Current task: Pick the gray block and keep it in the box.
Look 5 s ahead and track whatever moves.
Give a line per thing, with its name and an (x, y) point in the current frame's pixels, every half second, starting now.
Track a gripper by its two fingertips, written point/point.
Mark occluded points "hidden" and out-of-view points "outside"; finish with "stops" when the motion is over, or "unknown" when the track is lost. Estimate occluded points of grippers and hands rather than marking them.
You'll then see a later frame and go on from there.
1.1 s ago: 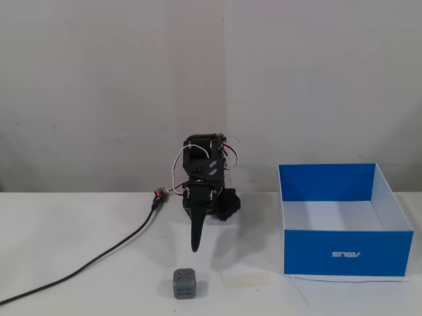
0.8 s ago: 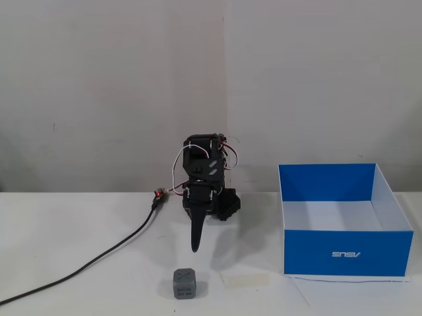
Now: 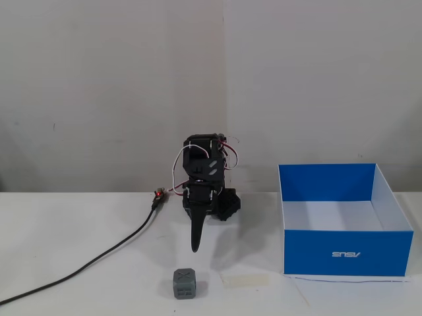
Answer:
gray block: (185, 284) (185, 284) (185, 284) (185, 284) (185, 284) (185, 284) (185, 284) (185, 282) (184, 282) (191, 274) (243, 228)
gripper: (199, 253)/(199, 253) (199, 253)/(199, 253) (201, 253)/(201, 253) (199, 249)/(199, 249) (200, 243)/(200, 243) (194, 244)/(192, 251) (188, 259)/(186, 271) (189, 272)/(186, 287) (187, 282)/(185, 292) (194, 275)/(193, 284) (240, 236)/(247, 239)

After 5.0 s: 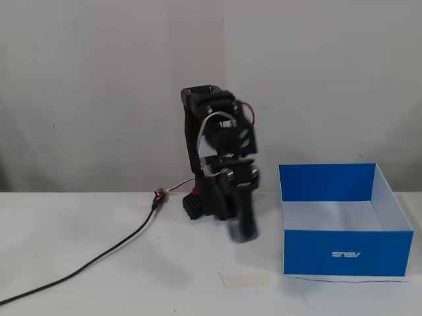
gray block: (243, 228) (297, 203) (335, 190) (326, 225) (311, 224) stops
gripper: (240, 236)/(247, 239) (301, 203)/(314, 201) (331, 188)/(345, 183) (322, 195)/(338, 191) (266, 216)/(266, 216) (184, 228)/(184, 228) (179, 239)/(179, 239) (185, 250)/(185, 250) (181, 251)/(181, 251) stops

